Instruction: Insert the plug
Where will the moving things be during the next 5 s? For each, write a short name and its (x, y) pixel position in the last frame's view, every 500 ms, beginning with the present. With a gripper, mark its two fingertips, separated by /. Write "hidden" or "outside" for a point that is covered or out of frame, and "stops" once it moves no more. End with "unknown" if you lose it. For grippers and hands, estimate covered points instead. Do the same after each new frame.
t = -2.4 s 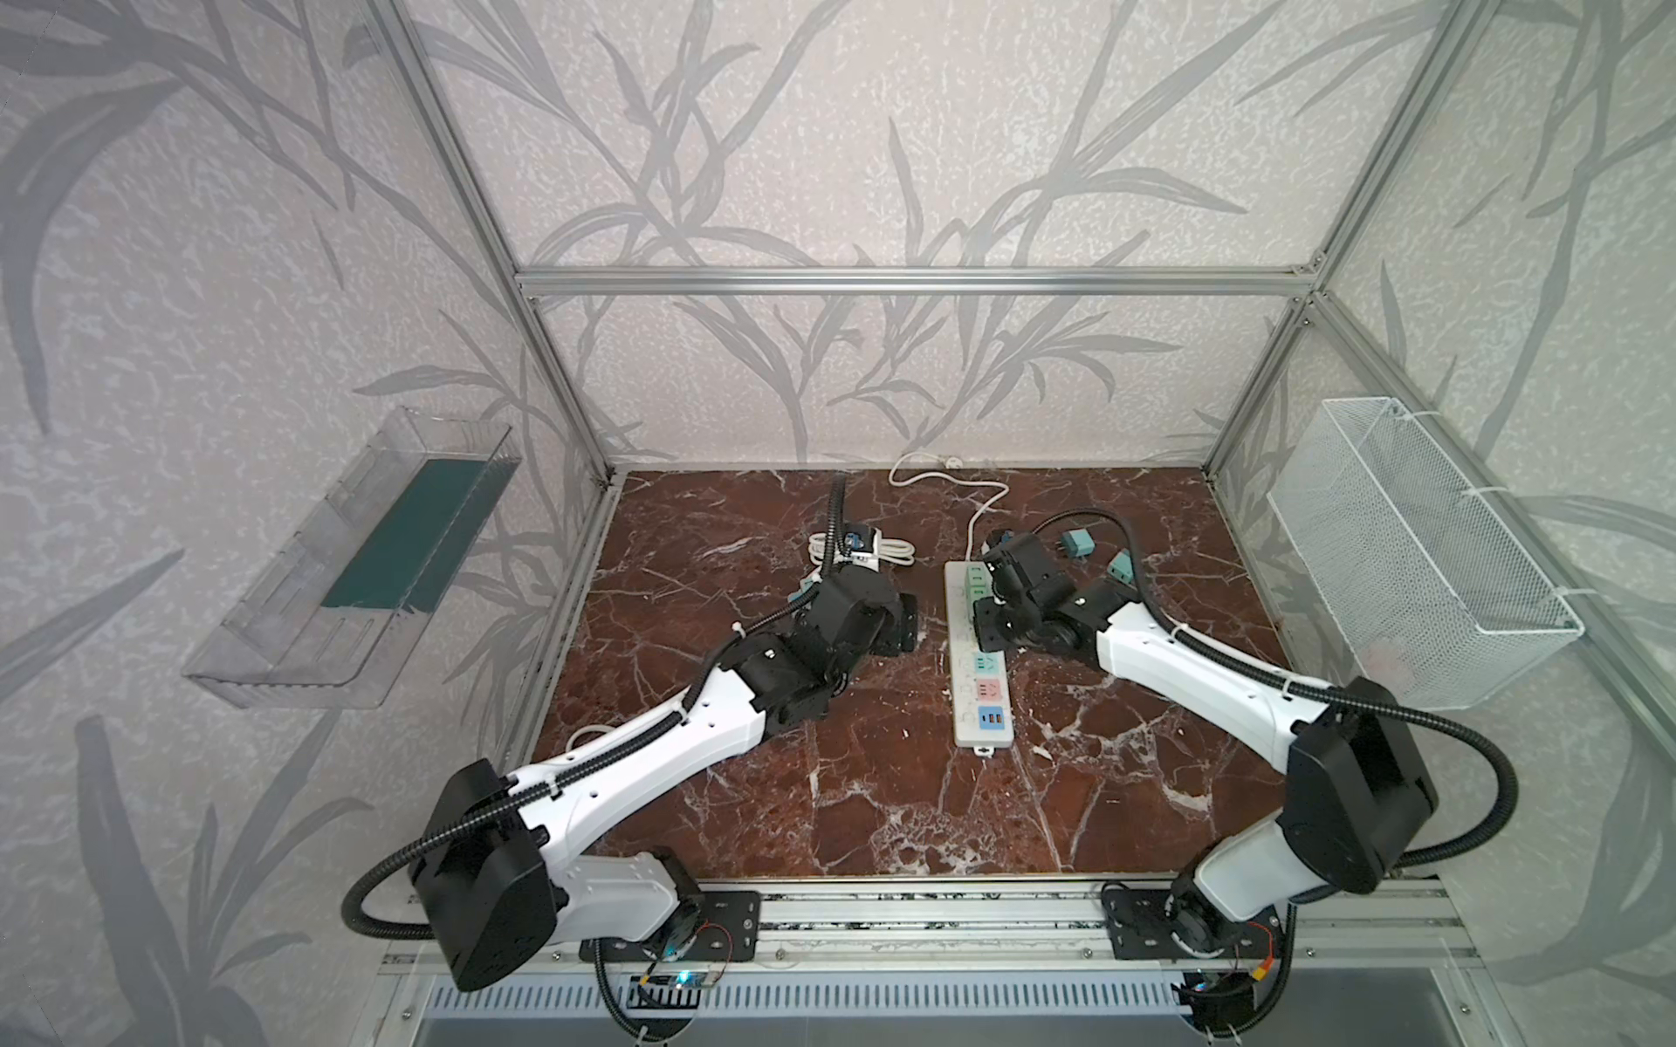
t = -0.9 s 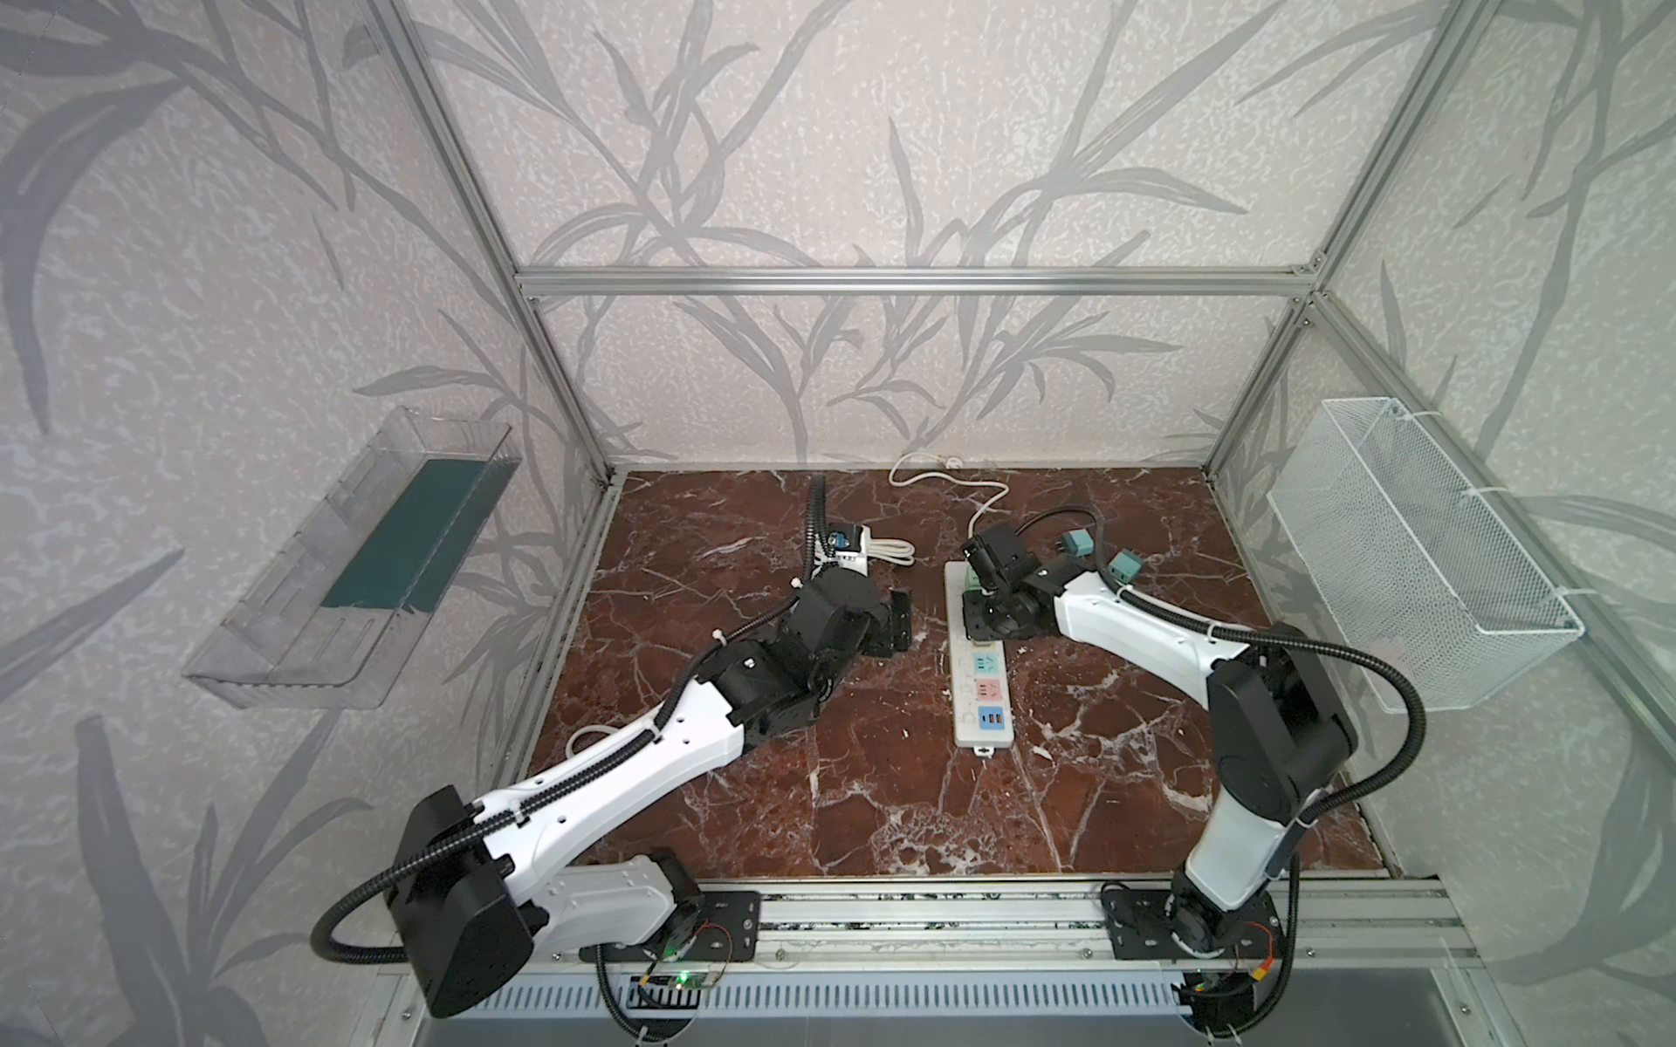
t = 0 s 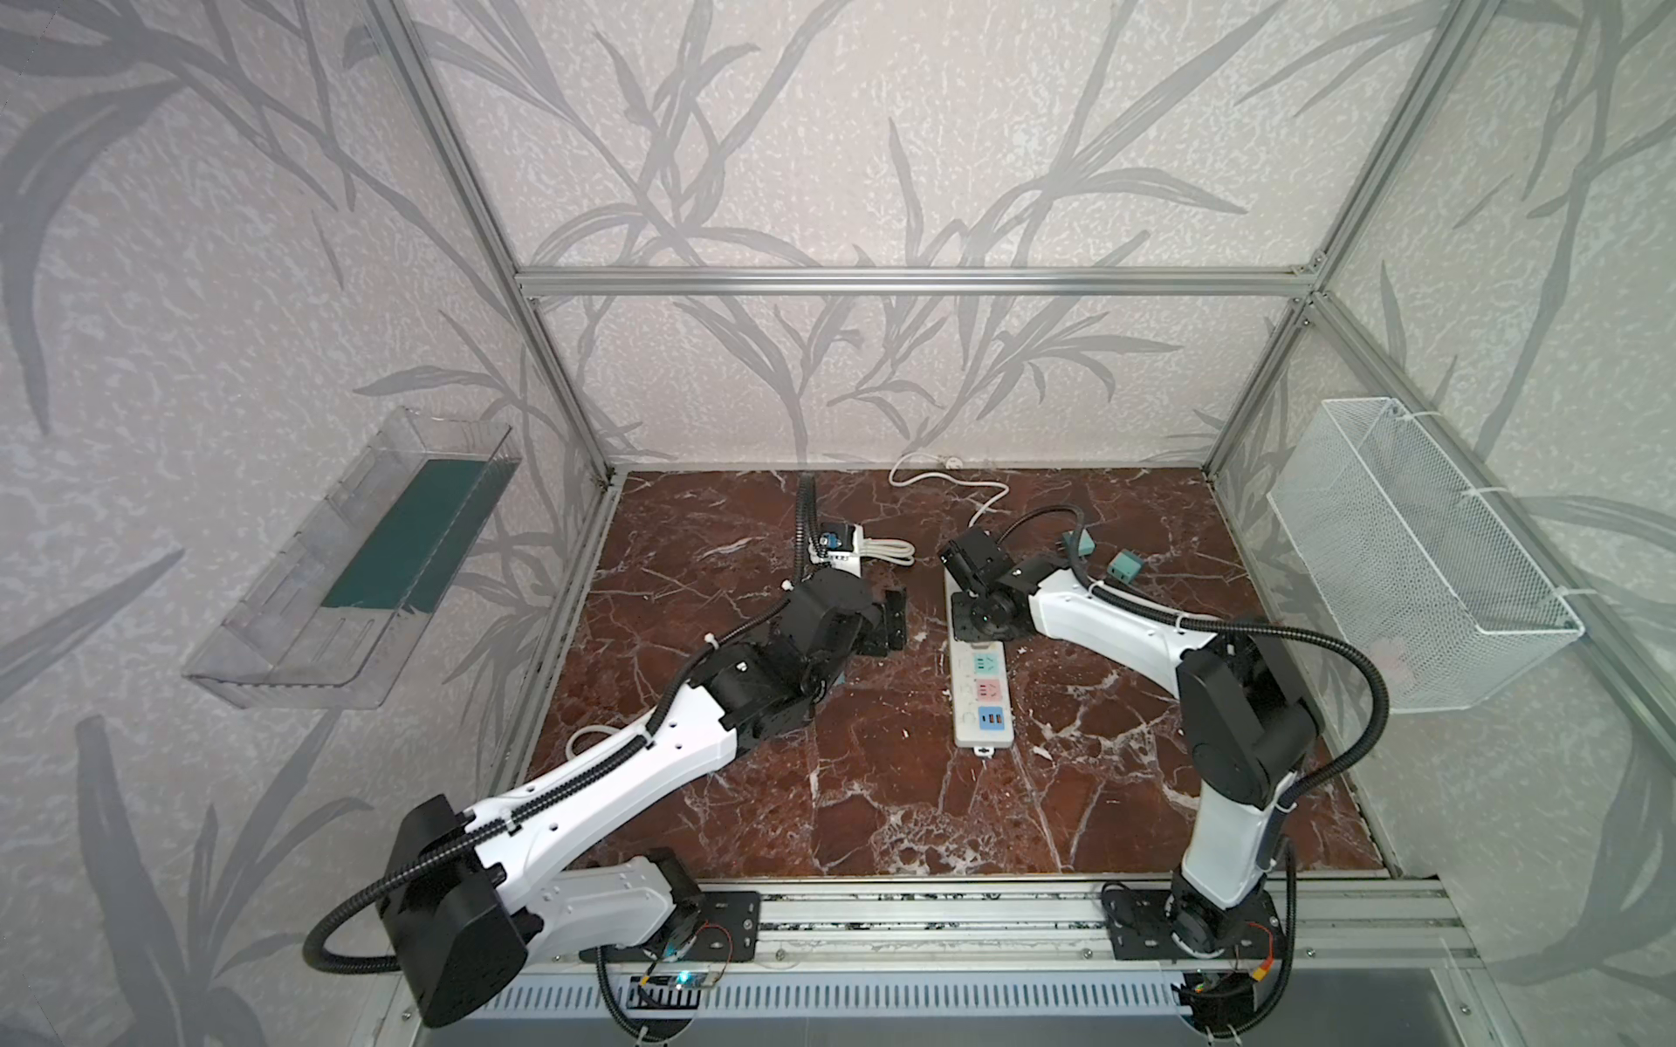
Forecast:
robot's right gripper: (972, 623)/(986, 623) (970, 630)/(998, 629) (984, 603)/(1012, 601) (988, 613)/(1012, 611) (1060, 543)/(1105, 555) (1058, 517)/(1097, 535) (1061, 515)/(1098, 534) (1066, 545)/(1096, 558) stops

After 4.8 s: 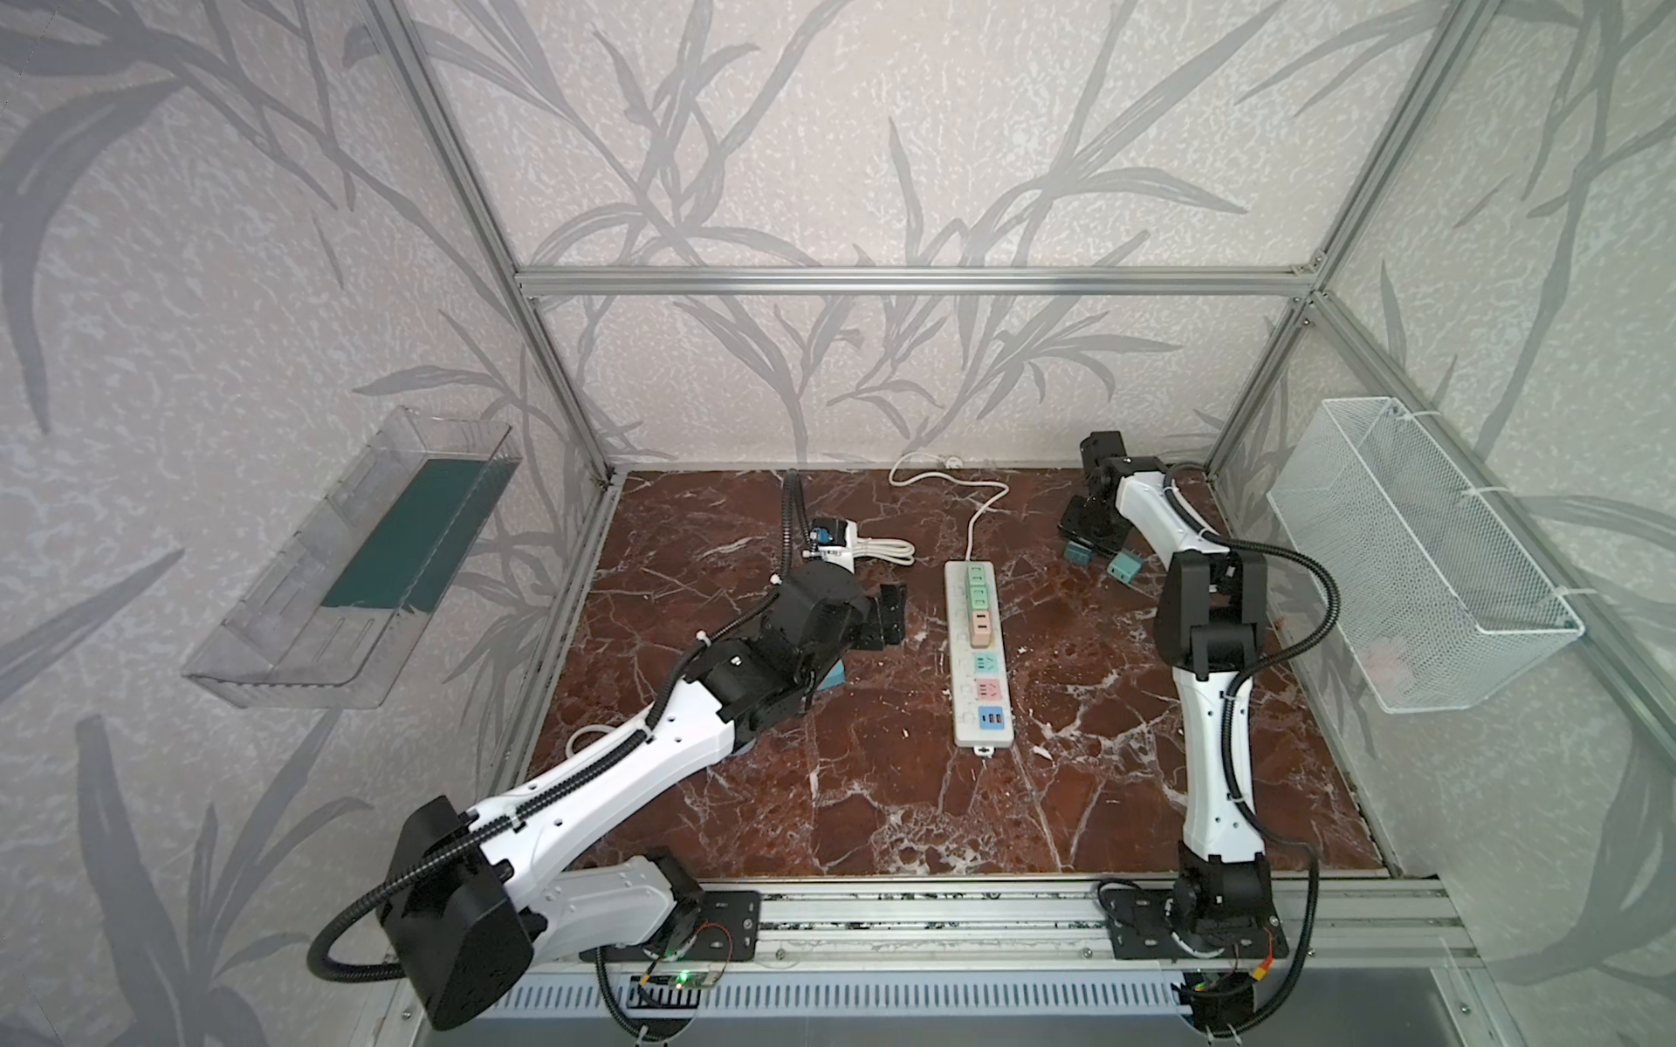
teal plug: (1076, 550) (1076, 550) (1075, 551) hidden hidden hidden (1061, 717) hidden hidden hidden hidden
robot's left gripper: (848, 586)/(903, 587) (848, 584)/(903, 585) (847, 583)/(902, 584) (843, 580)/(898, 580) (861, 590)/(909, 593) (883, 600)/(931, 608) (933, 632)/(975, 653) (1042, 682)/(1088, 711) (1038, 703)/(1074, 729) (1047, 710)/(1070, 728) (1047, 719)/(1066, 734)
robot's right gripper: (1068, 539)/(1091, 550) (1065, 538)/(1089, 548) (1064, 545)/(1085, 554) (1048, 564)/(1072, 570) (1075, 712)/(1102, 718) (1047, 717)/(1087, 731) (1053, 689)/(1092, 706) (1155, 643)/(1199, 678) (1153, 631)/(1196, 666) stops

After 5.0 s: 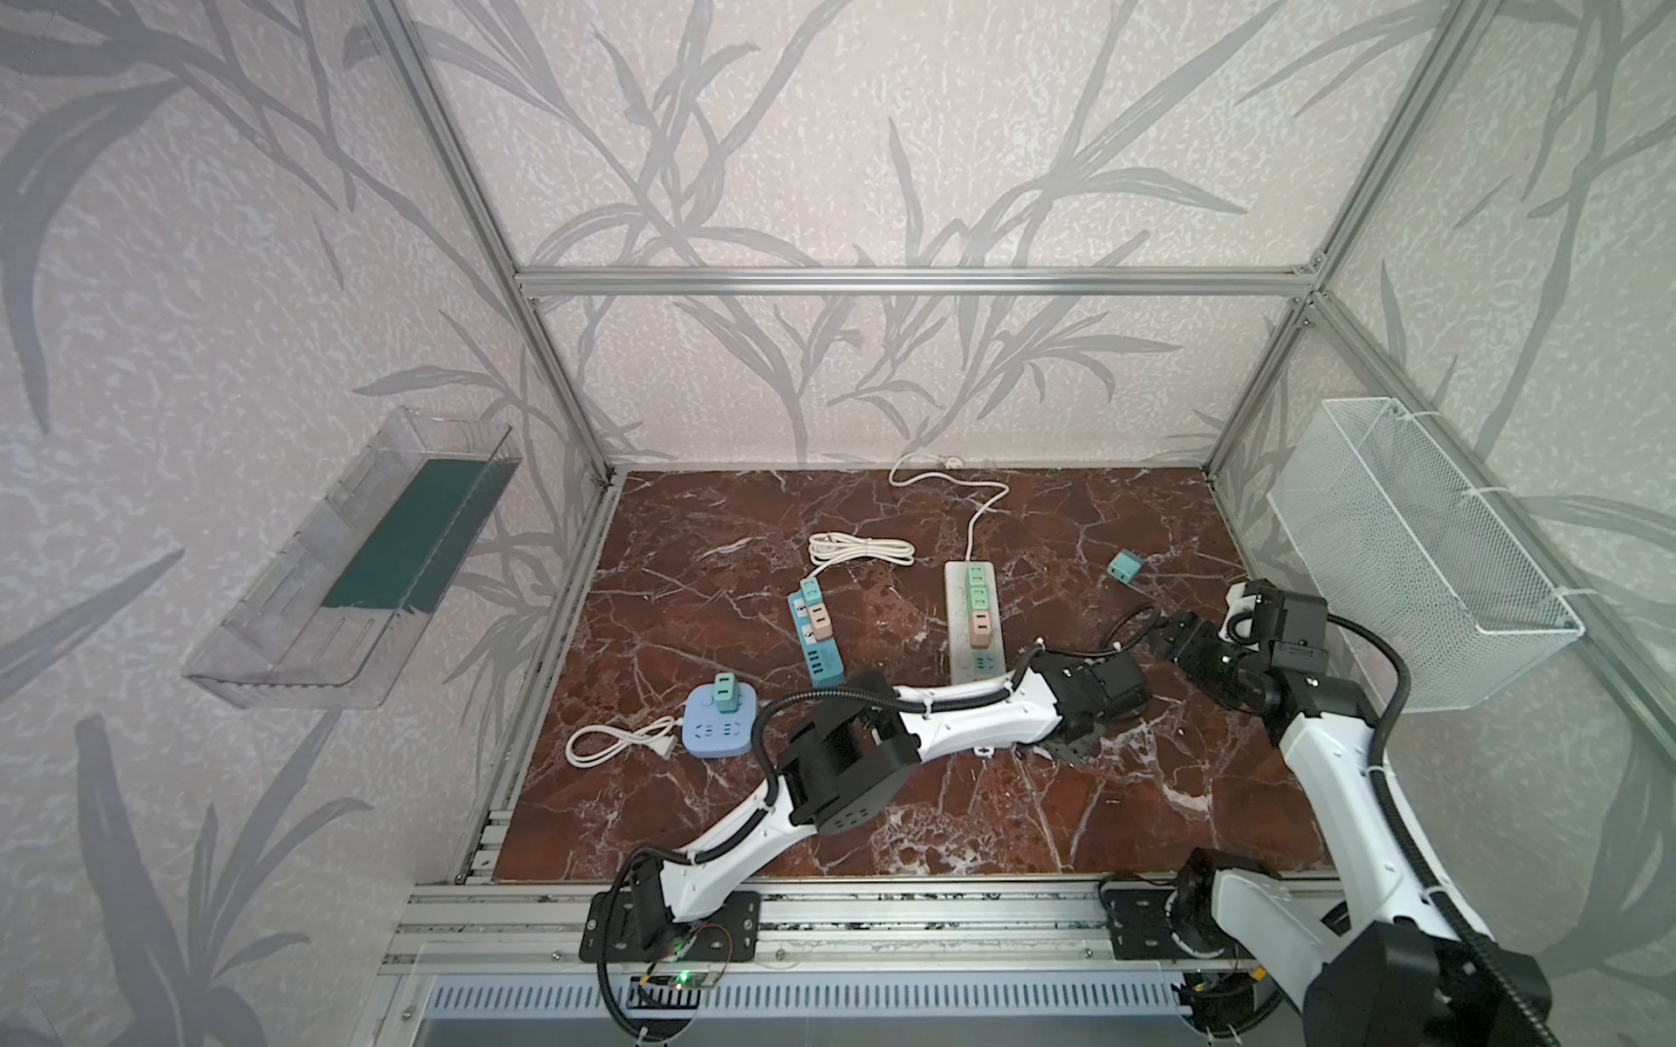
teal plug: hidden hidden (954, 649) (964, 648) (972, 641) (991, 628) (1003, 620) hidden hidden hidden hidden
robot's left gripper: (1047, 719)/(1066, 734) (1025, 668)/(1042, 690) (944, 639)/(958, 663) (955, 646)/(968, 671) (957, 644)/(970, 670) (931, 604)/(976, 664) (830, 541)/(906, 548) (836, 569)/(908, 575) stops
robot's right gripper: (1150, 628)/(1189, 660) (1138, 631)/(1160, 648) (1024, 634)/(1039, 630) (971, 655)/(992, 644) (959, 654)/(970, 648) (971, 639)/(982, 634) (995, 638)/(1011, 637) (989, 651)/(1005, 652) (982, 652)/(997, 653) stops

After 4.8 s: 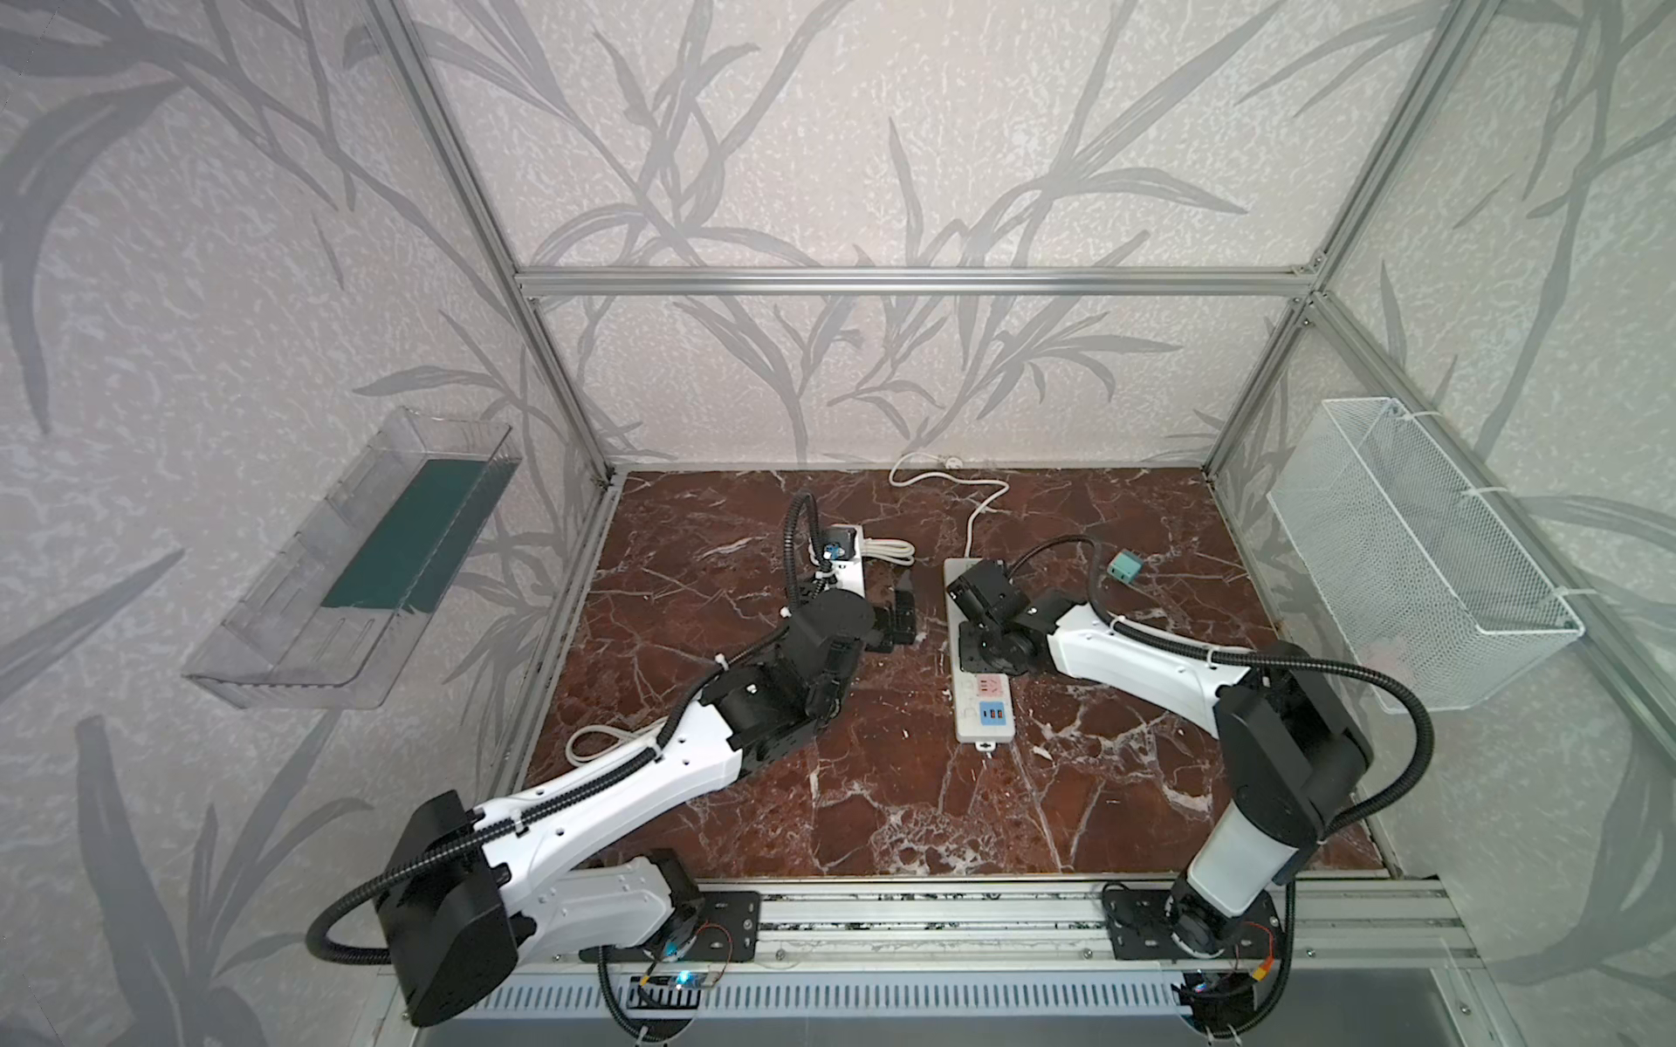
robot's left gripper: (836, 569)/(908, 576) (836, 570)/(908, 576) (835, 569)/(907, 576) (835, 569)/(908, 576) (835, 569)/(908, 576) (838, 570)/(910, 577) (839, 570)/(910, 578) (841, 572)/(912, 580) (841, 572)/(912, 581) (828, 565)/(901, 573) (756, 551)/(831, 545)
robot's right gripper: (977, 651)/(993, 651) (972, 648)/(994, 648) (986, 613)/(1020, 613) (983, 639)/(1014, 637) (1000, 619)/(1043, 619) (1087, 562)/(1137, 577) (1099, 554)/(1136, 571) (1107, 557)/(1140, 574) (1109, 565)/(1130, 575) (1069, 557)/(1094, 562) (898, 730)/(921, 714)

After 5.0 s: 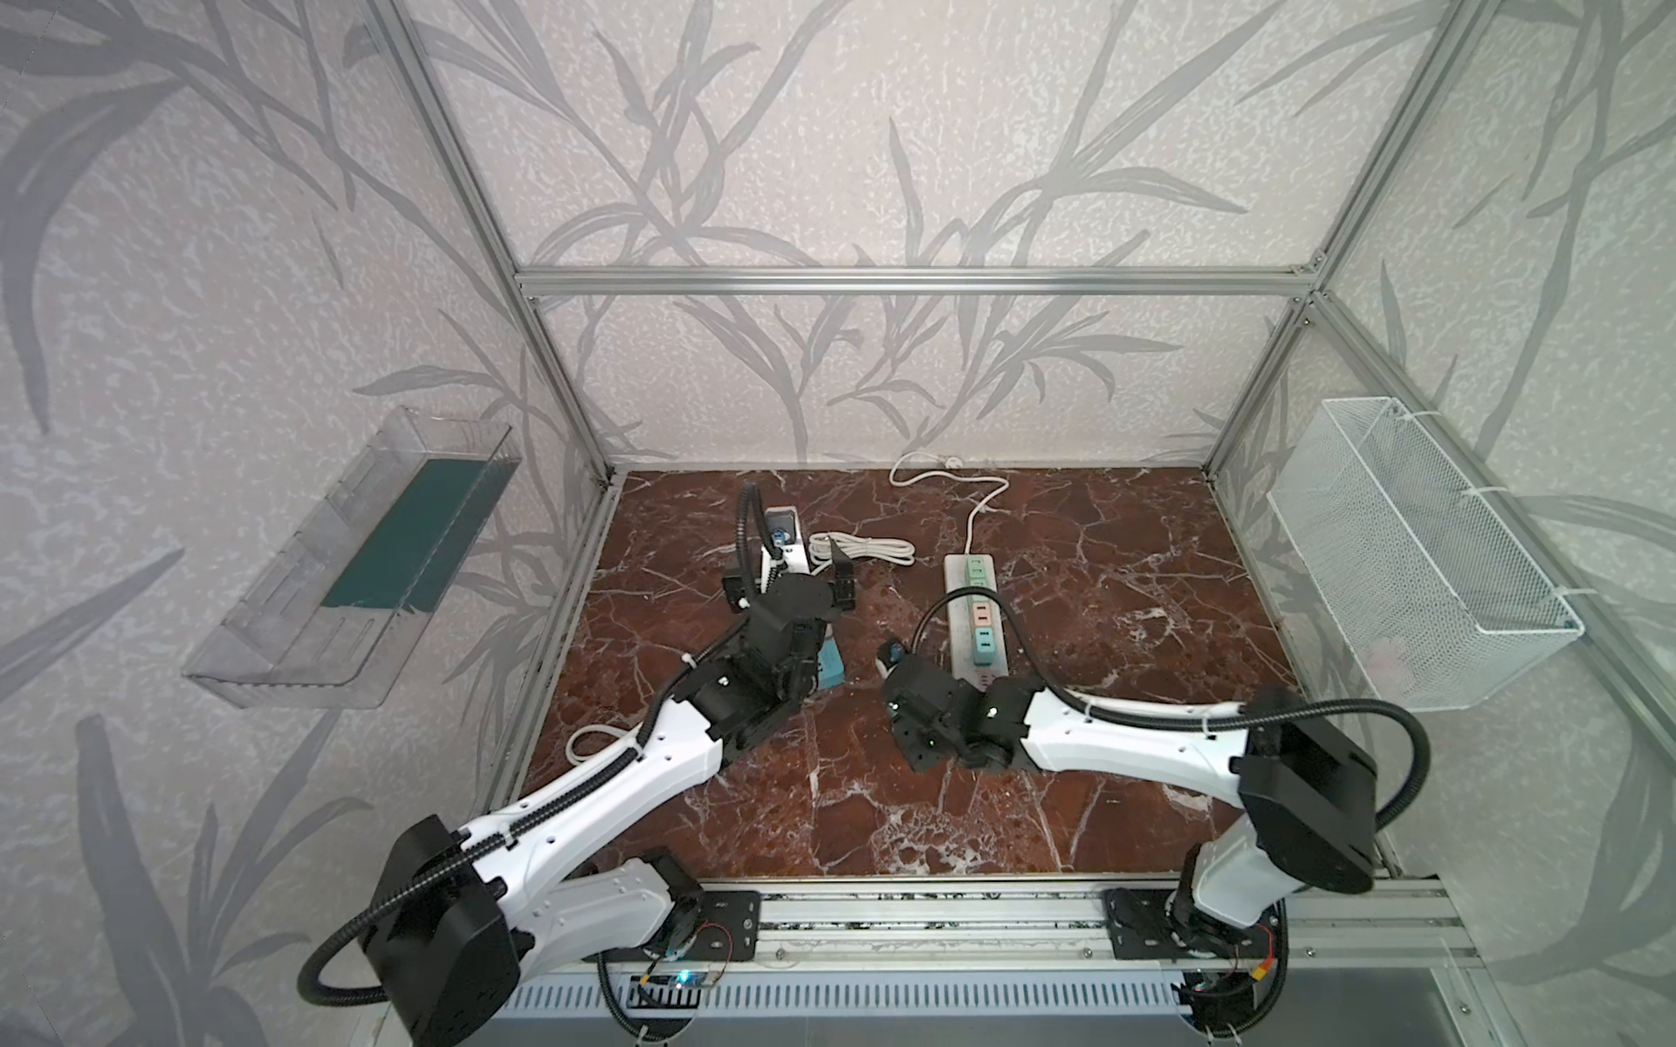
teal plug: hidden hidden (877, 770) (875, 761) (875, 759) hidden hidden hidden (935, 701) stops
robot's left gripper: (756, 551)/(831, 545) (708, 625)/(774, 601) (721, 637)/(781, 616) (739, 627)/(795, 612) (809, 705)/(862, 711) (846, 754)/(898, 772) (862, 768)/(890, 781) (872, 766)/(894, 778) (911, 705)/(932, 720) (937, 689)/(955, 711) (939, 691)/(957, 714)
robot's right gripper: (898, 730)/(921, 714) (871, 799)/(888, 776) (884, 799)/(909, 765) (887, 752)/(915, 723) (974, 695)/(1011, 679) (1004, 692)/(1056, 674) (1008, 693)/(1055, 677) (1011, 699)/(1058, 682) (1031, 684)/(1032, 684) (966, 700)/(985, 692) (936, 695)/(948, 689)

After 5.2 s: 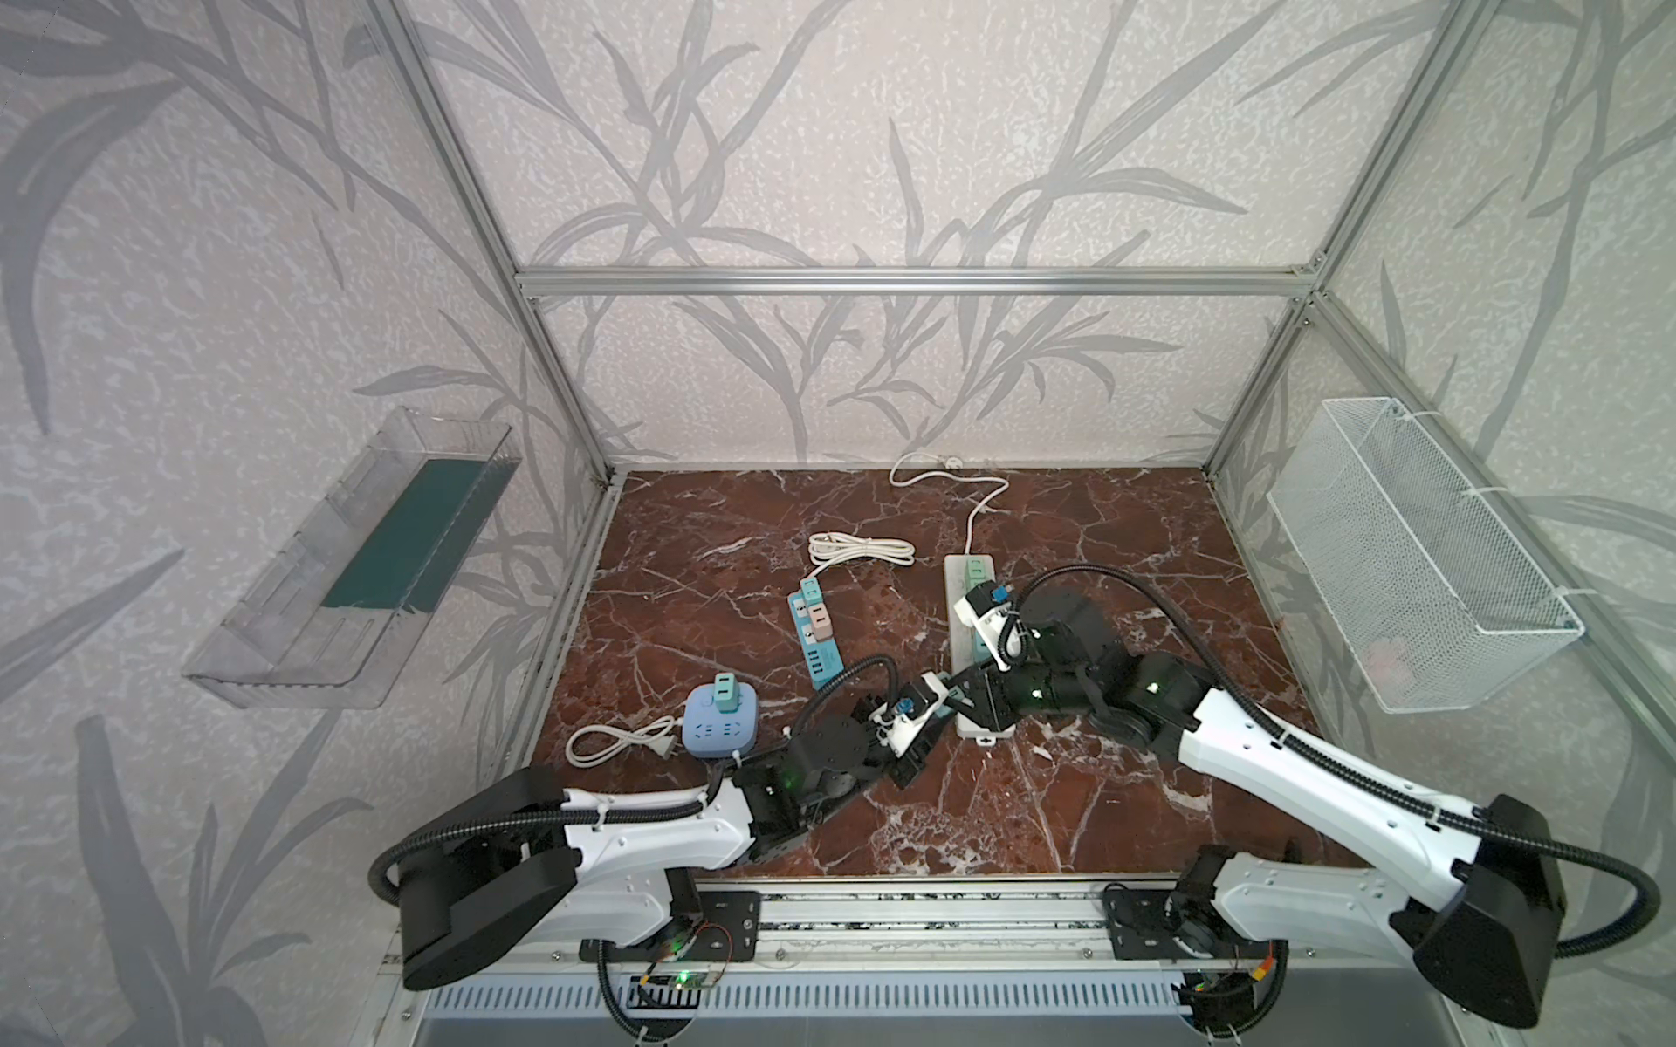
pink plug: hidden (982, 620) (982, 620) hidden hidden hidden hidden hidden (1003, 594) stops
teal plug: (985, 647) (985, 647) hidden hidden hidden hidden hidden hidden (1006, 620) stops
teal plug: (940, 701) (975, 672) hidden hidden hidden hidden hidden hidden hidden hidden (1008, 644)
robot's left gripper: (937, 691)/(955, 713) (874, 627)/(920, 649) (784, 548)/(826, 537) (787, 575)/(824, 559) (790, 573)/(826, 557) (788, 570)/(823, 554) (785, 569)/(819, 553) (783, 571)/(817, 554) (768, 584)/(812, 563) (788, 623)/(846, 606) (817, 664)/(848, 657)
robot's right gripper: (936, 695)/(947, 689) (974, 656)/(988, 652) (989, 665)/(1005, 663) (986, 668)/(1001, 668) (983, 661)/(999, 662) (980, 665)/(995, 667) (977, 670)/(992, 672) (982, 653)/(997, 655) (983, 657)/(1015, 657) (972, 647)/(1028, 633) (991, 670)/(1046, 651)

